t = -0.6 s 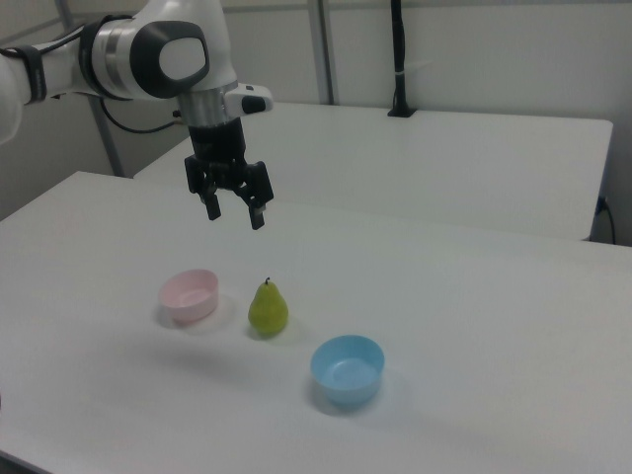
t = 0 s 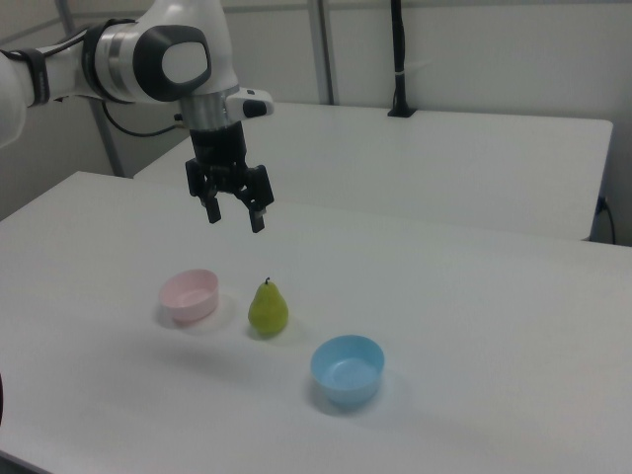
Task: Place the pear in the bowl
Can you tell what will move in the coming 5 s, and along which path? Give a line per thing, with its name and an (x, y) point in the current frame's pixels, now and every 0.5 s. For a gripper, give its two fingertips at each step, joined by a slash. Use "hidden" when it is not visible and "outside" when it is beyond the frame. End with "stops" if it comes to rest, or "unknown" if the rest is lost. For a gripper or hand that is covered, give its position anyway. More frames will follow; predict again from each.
green pear: (268, 309) (266, 309) (264, 309) (263, 309) (264, 308) (263, 278) (253, 245) (225, 252) (197, 260) (183, 270) (188, 283)
gripper: (259, 231)/(219, 223) (267, 242)/(227, 233) (272, 276)/(234, 269) (279, 303)/(239, 298) (278, 312)/(249, 310) (286, 287)/(257, 285) (270, 245)/(241, 241) (227, 233)/(199, 230) (195, 244)/(168, 243) (198, 284)/(171, 282) (206, 271)/(168, 269)

